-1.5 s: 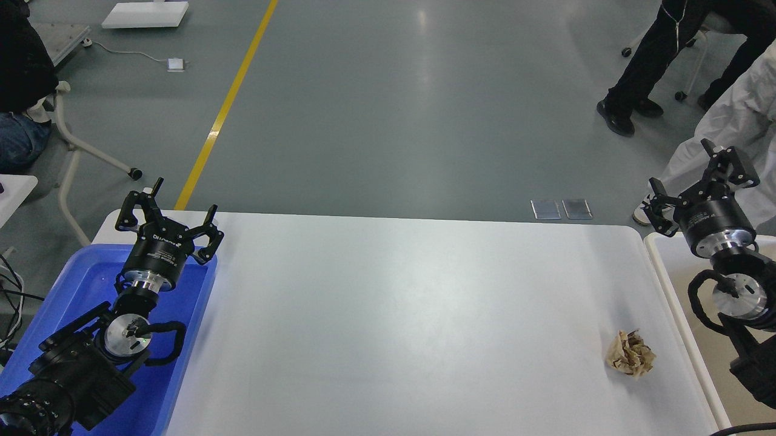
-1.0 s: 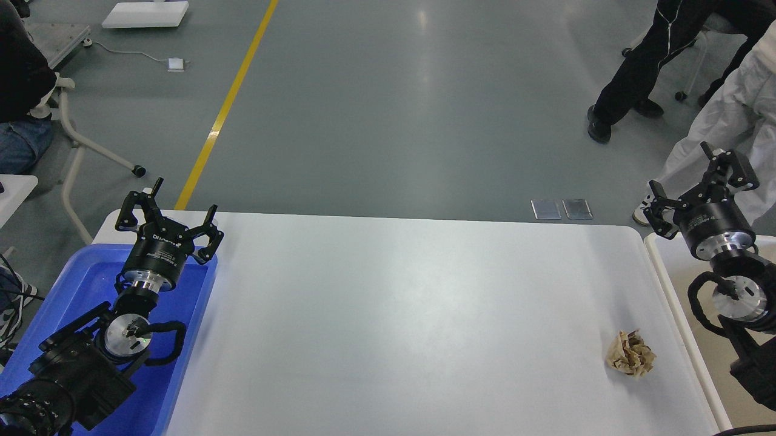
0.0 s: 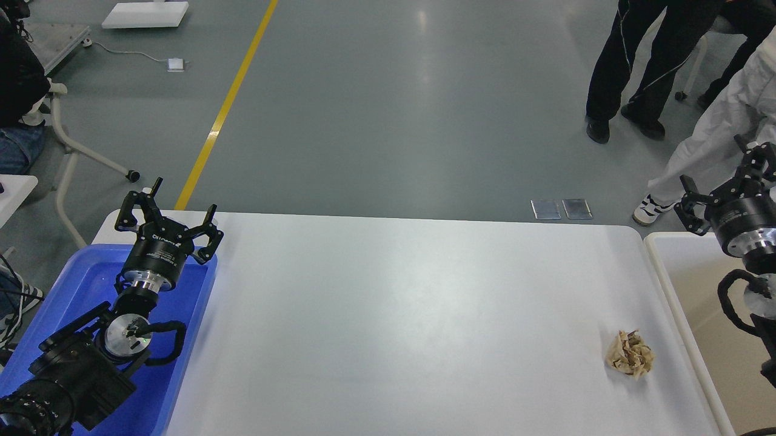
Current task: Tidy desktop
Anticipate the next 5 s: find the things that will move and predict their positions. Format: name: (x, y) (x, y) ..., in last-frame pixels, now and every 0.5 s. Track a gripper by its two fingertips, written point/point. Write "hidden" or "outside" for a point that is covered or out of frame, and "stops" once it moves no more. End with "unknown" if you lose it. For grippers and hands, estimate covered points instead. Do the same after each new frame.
crumpled brown paper ball: (630, 354) (630, 354) (630, 354) (630, 354) (630, 354) (630, 354) (630, 354) (630, 353) (630, 352) (628, 345) (620, 319)
robot's right gripper: (747, 136)/(696, 171) (735, 131)/(699, 173) (683, 137)/(701, 173) (633, 210)/(677, 212) (621, 223)/(663, 230) (629, 294)/(668, 273) (603, 342)/(635, 315) (599, 353)/(631, 328) (603, 360)/(635, 337) (612, 345)/(612, 345) (611, 307)/(611, 307)

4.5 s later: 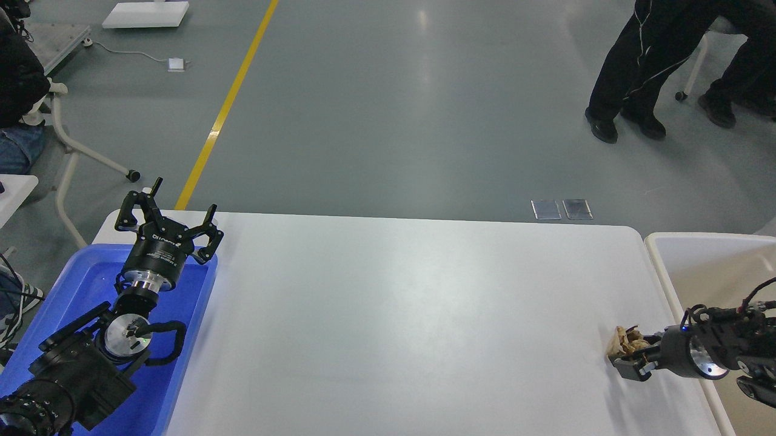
crumpled brown paper ball: (628, 345) (620, 319) (628, 226) (707, 135) hidden hidden (761, 348) (767, 341) hidden hidden hidden
robot's right gripper: (612, 345)/(612, 345) (611, 307)/(611, 307) (625, 207)/(625, 207) (699, 110)/(699, 110) outside outside outside (765, 302)/outside (771, 267)/outside (762, 111)/(736, 159) outside/(720, 91)

